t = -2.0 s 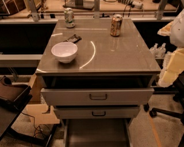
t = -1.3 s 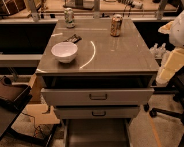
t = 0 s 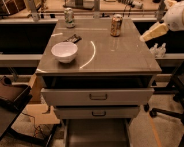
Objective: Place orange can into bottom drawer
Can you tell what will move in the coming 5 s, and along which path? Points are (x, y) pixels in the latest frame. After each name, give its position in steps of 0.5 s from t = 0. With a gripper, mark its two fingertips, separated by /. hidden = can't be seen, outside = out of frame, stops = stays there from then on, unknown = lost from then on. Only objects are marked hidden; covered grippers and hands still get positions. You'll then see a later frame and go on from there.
orange soda can: (116, 26) (116, 26) (116, 26) (116, 26) (116, 26) (116, 25) (115, 25) (112, 26) (111, 26) (116, 22) (120, 18)
white robot gripper with yellow fingers: (141, 39)/(165, 1) (134, 37)/(158, 4) (127, 36)/(150, 7) (117, 32)/(138, 10) (110, 29)/(129, 11) (105, 29)/(123, 14) (103, 31)/(115, 19) (105, 29)/(110, 23) (105, 28)/(109, 23) (109, 25)/(113, 20) (113, 22)/(117, 17)

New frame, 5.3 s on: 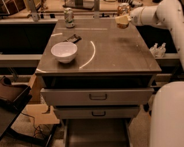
orange soda can: (123, 16) (135, 12) (145, 20) (158, 42) (173, 66) (169, 73) (166, 84) (166, 100) (167, 116) (166, 127) (157, 132)
white robot gripper with yellow fingers: (116, 20)/(120, 14) (126, 16)/(131, 10) (135, 25)/(139, 18) (147, 47)/(151, 39) (161, 70)/(165, 62) (158, 77)/(163, 69) (156, 87)/(160, 80) (157, 104)/(161, 95) (158, 120)/(162, 111) (158, 131)/(162, 121) (149, 137)/(154, 127)

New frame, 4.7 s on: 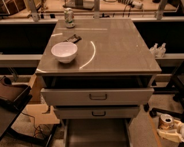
orange soda can: (165, 127) (152, 136) (135, 144) (120, 146) (116, 146) (114, 144) (109, 136) (102, 130) (97, 129) (93, 131) (91, 133)
white robot gripper with yellow fingers: (157, 131)/(162, 121) (144, 141)/(149, 131) (129, 146)/(133, 140) (114, 146)/(118, 145) (110, 146)/(114, 145) (108, 146)/(112, 141) (103, 141)/(107, 132) (98, 135)/(101, 126) (93, 133)/(96, 124) (89, 135)/(92, 126) (88, 138)/(90, 129)

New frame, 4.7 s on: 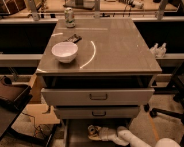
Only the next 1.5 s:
white robot gripper with yellow fingers: (88, 136)/(91, 128) (87, 138)/(90, 129) (87, 139)/(89, 130) (86, 141)/(90, 129)

